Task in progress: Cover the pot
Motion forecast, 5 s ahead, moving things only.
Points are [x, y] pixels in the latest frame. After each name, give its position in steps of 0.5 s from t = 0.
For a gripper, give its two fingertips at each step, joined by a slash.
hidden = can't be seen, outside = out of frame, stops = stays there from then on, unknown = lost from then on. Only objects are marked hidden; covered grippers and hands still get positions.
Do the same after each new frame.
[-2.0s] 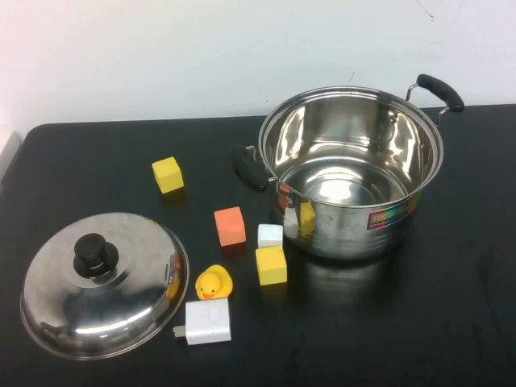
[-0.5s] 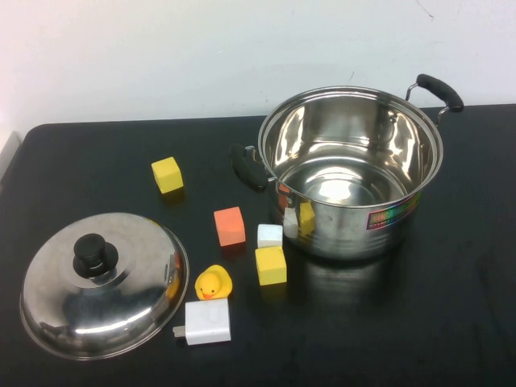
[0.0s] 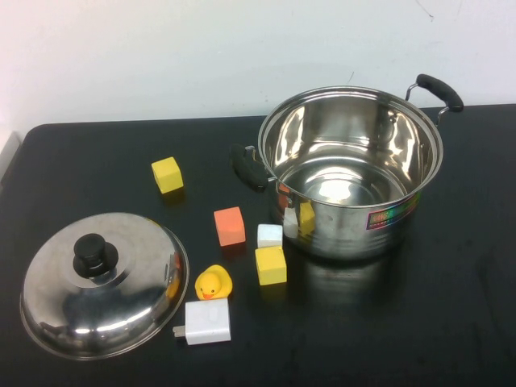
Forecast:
steel lid with black knob: [105, 285] [105, 285] [105, 285] [105, 285] [105, 285] [110, 284] [93, 255] [69, 220] [212, 147] [354, 74] [354, 97]
robot's left gripper: outside outside outside outside [43, 244]/[64, 244] [80, 246]/[121, 249] [95, 237]/[118, 239] [45, 175]/[73, 172] [155, 17]/[181, 13] [351, 24]/[380, 30] [365, 84]/[390, 93]

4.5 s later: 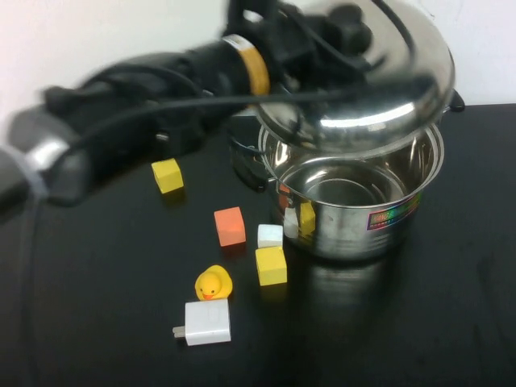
steel lid with black knob: [354, 74] [354, 97] [354, 120] [354, 143] [355, 146] [357, 149] stops
steel pot with black handles: [349, 170] [350, 171] [352, 173] [353, 174] [354, 176] [355, 178] stops
robot's left gripper: [351, 24]/[380, 30] [365, 84]/[390, 93] [366, 99]/[391, 109] [368, 104]/[392, 115] [370, 107]/[395, 116] [371, 113]/[395, 124] [364, 108]/[397, 120] outside/[363, 3] outside outside outside

